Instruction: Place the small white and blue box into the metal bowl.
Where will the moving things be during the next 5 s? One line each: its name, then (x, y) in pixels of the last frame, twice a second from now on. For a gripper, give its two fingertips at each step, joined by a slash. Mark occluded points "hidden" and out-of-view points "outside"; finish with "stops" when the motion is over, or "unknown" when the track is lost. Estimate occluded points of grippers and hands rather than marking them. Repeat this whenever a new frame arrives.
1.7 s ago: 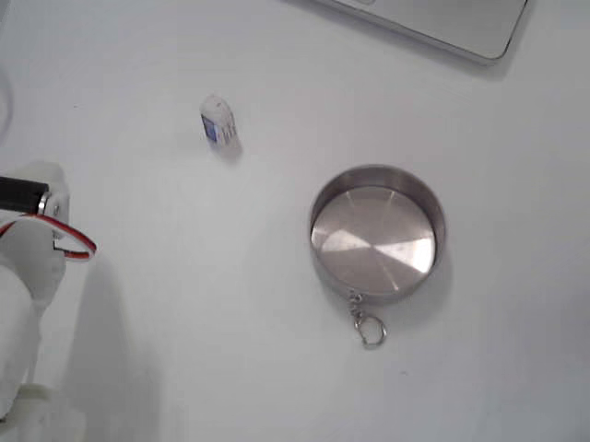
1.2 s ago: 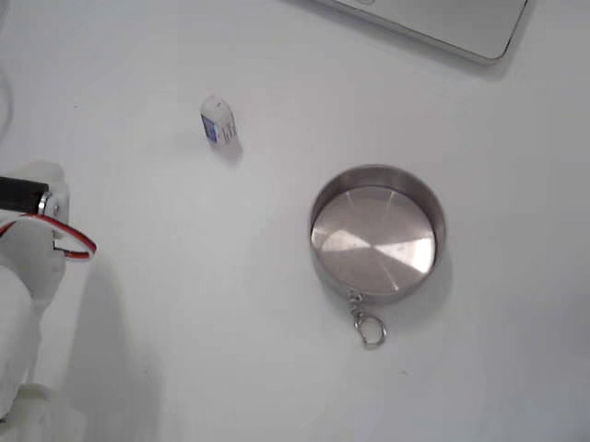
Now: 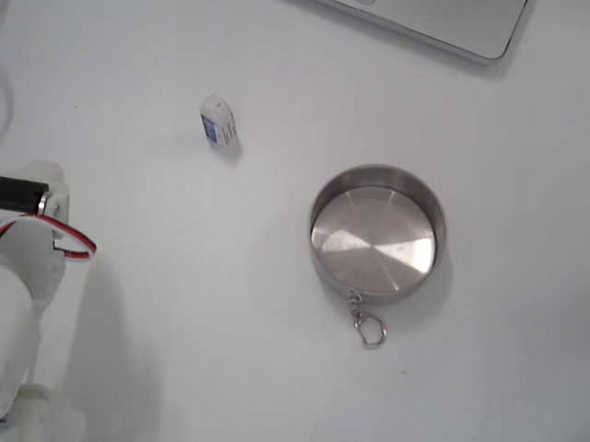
white robot gripper: (42, 163)/(55, 166) (42, 163)/(55, 166) (42, 163)/(55, 166) (44, 158)/(58, 161) (79, 116)/(91, 118) (142, 92)/(151, 95) (181, 96)/(189, 101) (190, 103)/(236, 115) (190, 107)/(265, 127) (188, 111)/(272, 133) (188, 113)/(276, 135)

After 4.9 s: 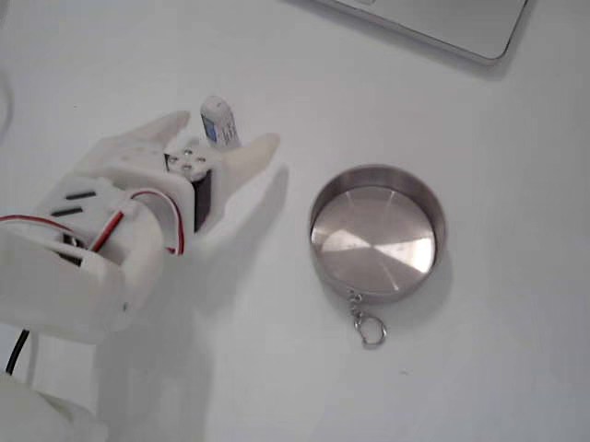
small white and blue box: (218, 121) (218, 121) (218, 121) (218, 121) (216, 120) (214, 119) (222, 105) (291, 102) (366, 164) (392, 211) (363, 218)
white robot gripper: (187, 114)/(277, 137) (191, 106)/(272, 126) (195, 98)/(267, 115) (198, 90)/(263, 104) (199, 100)/(251, 111) (200, 110)/(240, 118) (208, 100)/(245, 107) (274, 94)/(313, 105) (355, 149)/(391, 171) (355, 156)/(396, 182) (246, 77)/(304, 91)

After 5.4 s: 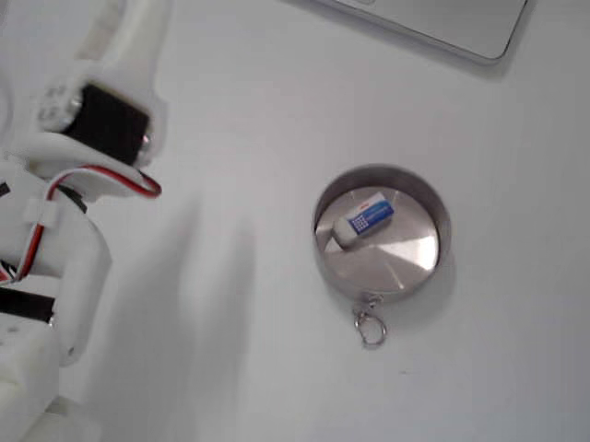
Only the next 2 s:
white robot gripper: (123, 0)/(163, 0) (0, 0)/(4, 0) (5, 64)/(26, 61) (20, 124)/(40, 122) (20, 124)/(40, 122)

